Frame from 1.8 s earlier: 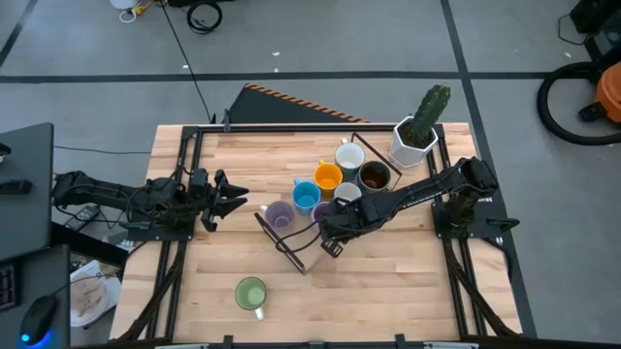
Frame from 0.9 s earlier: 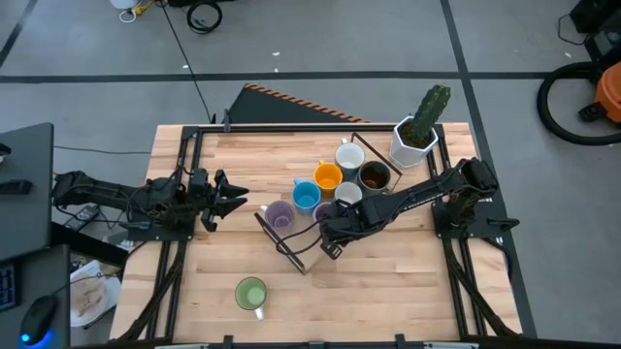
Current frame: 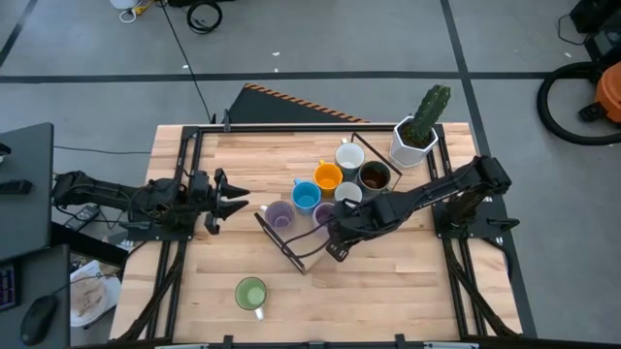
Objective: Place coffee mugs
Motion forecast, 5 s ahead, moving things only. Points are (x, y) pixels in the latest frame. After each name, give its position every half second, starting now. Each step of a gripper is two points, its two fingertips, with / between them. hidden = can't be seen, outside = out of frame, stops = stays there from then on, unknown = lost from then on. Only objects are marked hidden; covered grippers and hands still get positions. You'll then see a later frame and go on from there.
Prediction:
green mug with white handle: (251, 295) (251, 295) (251, 295) (251, 295) (251, 295) (251, 295) (251, 295) (251, 295) (251, 295) (262, 299) (290, 309)
robot's left gripper: (250, 192)/(248, 201) (249, 188)/(248, 198) (249, 198)/(247, 208) (240, 232)/(237, 244) (234, 274)/(231, 285) (242, 294)/(240, 307) (236, 308)/(232, 320) (241, 303)/(235, 313) (243, 298)/(236, 305) (246, 303)/(243, 306) (274, 317)/(273, 318)
robot's right gripper: (337, 239)/(343, 231) (338, 233)/(343, 223) (339, 225)/(343, 214) (339, 223)/(343, 212) (344, 219)/(348, 208) (343, 217)/(347, 206) (343, 228)/(346, 216) (343, 228)/(346, 216) (341, 231)/(345, 219) (344, 242)/(347, 230) (360, 245)/(363, 235)

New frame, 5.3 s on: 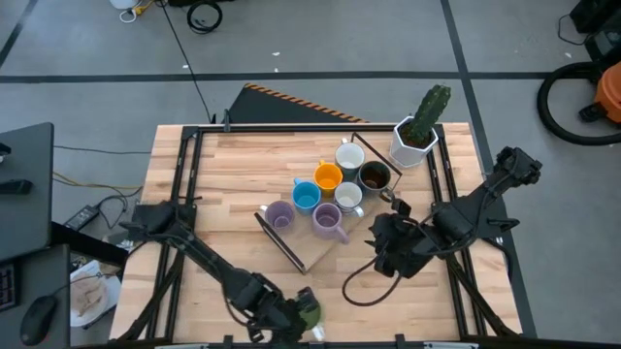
green mug with white handle: (307, 315) (311, 280) (316, 244) (313, 244) hidden hidden hidden hidden hidden hidden hidden
robot's left gripper: (296, 321)/(295, 322) (321, 294)/(320, 295) (312, 253)/(311, 254) (302, 254)/(301, 256) (303, 252)/(301, 254) (301, 250)/(300, 253) (305, 250)/(300, 257) (304, 253)/(298, 260) (302, 249)/(296, 256) (323, 248)/(318, 257) (324, 257)/(320, 267)
robot's right gripper: (366, 241)/(370, 230) (368, 240)/(372, 229) (375, 233)/(379, 222) (376, 230)/(380, 219) (376, 232)/(379, 221) (375, 232)/(379, 221) (377, 234)/(380, 223) (380, 233)/(382, 225) (379, 233)/(381, 225) (379, 234)/(381, 225) (363, 254)/(364, 245)

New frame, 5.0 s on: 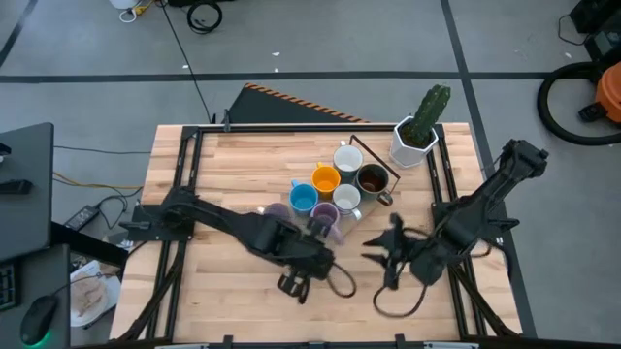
robot's left gripper: (324, 257)/(320, 267) (299, 273)/(294, 284) (291, 281)/(286, 292) (290, 281)/(285, 292) (290, 277)/(284, 288) (272, 248)/(269, 256) (255, 219)/(254, 227) (239, 203)/(238, 210) (236, 194)/(236, 201) (237, 208)/(236, 215) (237, 208)/(235, 214)
robot's right gripper: (363, 254)/(364, 245) (327, 262)/(329, 254) (322, 258)/(325, 245) (320, 265)/(324, 250) (327, 268)/(330, 252) (354, 260)/(353, 244) (376, 228)/(374, 216) (391, 205)/(390, 194) (396, 191)/(396, 180) (396, 182)/(398, 173) (396, 183)/(398, 173)

